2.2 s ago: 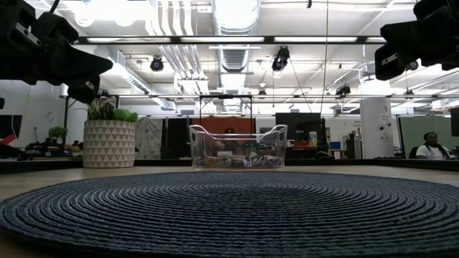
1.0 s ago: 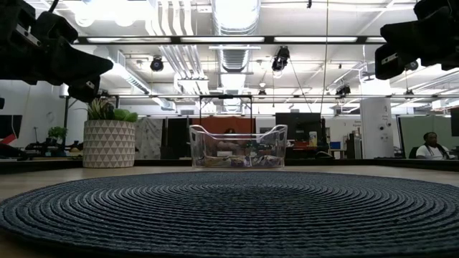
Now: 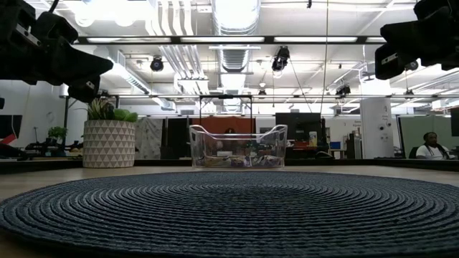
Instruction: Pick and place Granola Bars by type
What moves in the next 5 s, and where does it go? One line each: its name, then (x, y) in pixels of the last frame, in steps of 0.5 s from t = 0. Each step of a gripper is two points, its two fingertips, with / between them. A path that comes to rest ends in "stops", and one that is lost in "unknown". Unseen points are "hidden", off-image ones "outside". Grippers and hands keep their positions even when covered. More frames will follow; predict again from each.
robot's left gripper: (109, 74)/(109, 74) (110, 65)/(110, 65) stops

